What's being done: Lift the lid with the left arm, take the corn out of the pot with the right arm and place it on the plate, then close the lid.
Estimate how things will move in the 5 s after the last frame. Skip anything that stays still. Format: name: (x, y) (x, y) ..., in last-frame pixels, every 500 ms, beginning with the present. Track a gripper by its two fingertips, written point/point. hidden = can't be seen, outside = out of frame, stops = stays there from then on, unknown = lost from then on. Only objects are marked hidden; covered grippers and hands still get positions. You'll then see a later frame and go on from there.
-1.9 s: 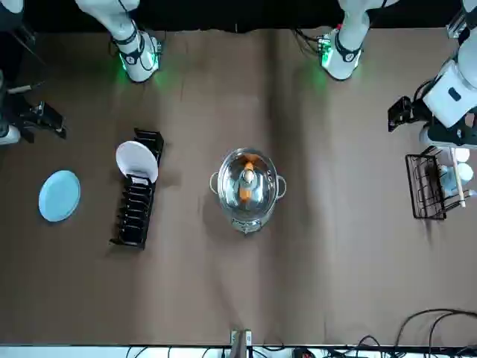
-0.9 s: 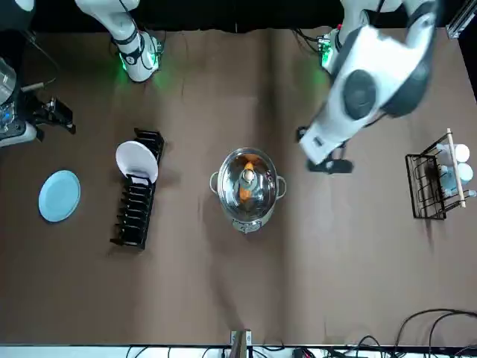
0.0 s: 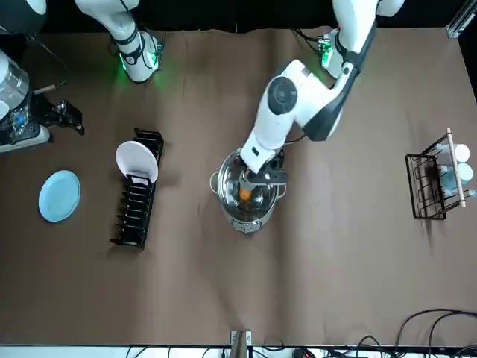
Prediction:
glass pot lid: (247, 183) (247, 183) (247, 183) (248, 183) (247, 182) (270, 172) (336, 155) (386, 152) (380, 170) (371, 181) (367, 185)
left gripper: (83, 135)/(83, 126) (82, 143)/(82, 134) (83, 145)/(84, 137) (83, 147)/(84, 138) (87, 144)/(87, 135) (99, 135)/(99, 127) (109, 131)/(109, 123) (116, 139)/(116, 130) (144, 156)/(146, 146) (197, 164)/(199, 155) (232, 172)/(235, 161)
right gripper: (247, 177)/(246, 168) (245, 181)/(249, 171) (246, 180)/(249, 172) (246, 179)/(250, 172) (246, 177)/(249, 170) (267, 166)/(269, 159) (334, 151)/(334, 143) (385, 150)/(385, 142) (377, 167)/(377, 159) (370, 178)/(370, 171) (366, 182)/(366, 175)

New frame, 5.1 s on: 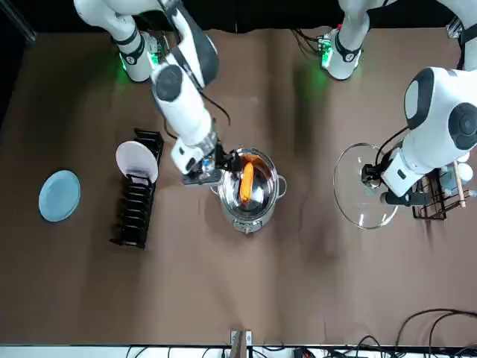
glass pot lid: (367, 186) (365, 188) (364, 189) (364, 189) (363, 189) (363, 189) (363, 189) (358, 188) (332, 186) (295, 179) (267, 179)
orange corn cob: (247, 183) (247, 183) (247, 183) (247, 183) (246, 183) (246, 183) (246, 183) (222, 179) (152, 173) (87, 165) (54, 178)
left gripper: (237, 173)/(239, 162) (253, 173)/(256, 163) (251, 178)/(256, 169) (242, 184)/(256, 180) (241, 184)/(255, 183) (241, 184)/(253, 184) (241, 182)/(252, 183) (219, 178)/(231, 176) (152, 180)/(160, 171) (91, 181)/(92, 167) (59, 196)/(57, 181)
right gripper: (365, 183)/(365, 175) (364, 184)/(364, 177) (362, 185)/(362, 177) (362, 185)/(362, 177) (362, 185)/(362, 177) (362, 185)/(362, 177) (361, 185)/(361, 177) (355, 184)/(355, 177) (329, 182)/(329, 174) (292, 174)/(293, 166) (265, 173)/(267, 166)

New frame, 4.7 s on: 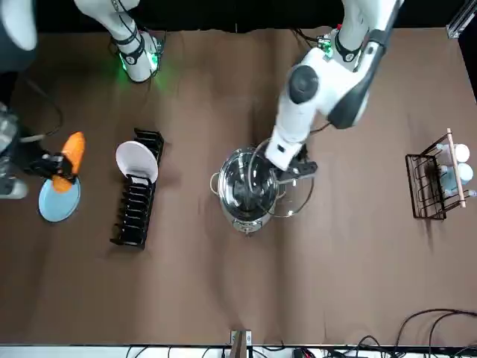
glass pot lid: (282, 177) (259, 181) (251, 183) (250, 183) stops
orange corn cob: (69, 162) (47, 186) (43, 194) (46, 195) (50, 195) (55, 198) stops
left gripper: (73, 181)/(72, 166) (52, 204)/(49, 189) (47, 210)/(45, 197) (51, 208)/(49, 196) (55, 207)/(54, 195) (60, 208)/(58, 198) (63, 208)/(61, 198) (63, 209)/(61, 198) (62, 213)/(59, 202) (56, 204)/(57, 194) (51, 174)/(56, 168)
right gripper: (280, 171)/(281, 163) (258, 174)/(260, 167) (250, 175)/(253, 169) (248, 177)/(252, 170) (247, 178)/(251, 171) (246, 179)/(250, 172) (246, 181)/(251, 172) (256, 178)/(258, 166) (299, 164)/(296, 153) (345, 148)/(342, 139) (372, 137)/(369, 128)

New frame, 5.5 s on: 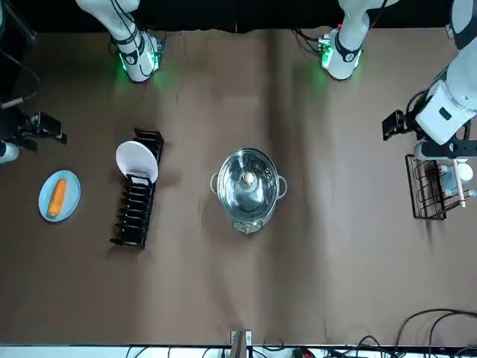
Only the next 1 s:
right gripper: (385, 140)/(384, 131) (391, 134)/(390, 125) (398, 127)/(397, 119)

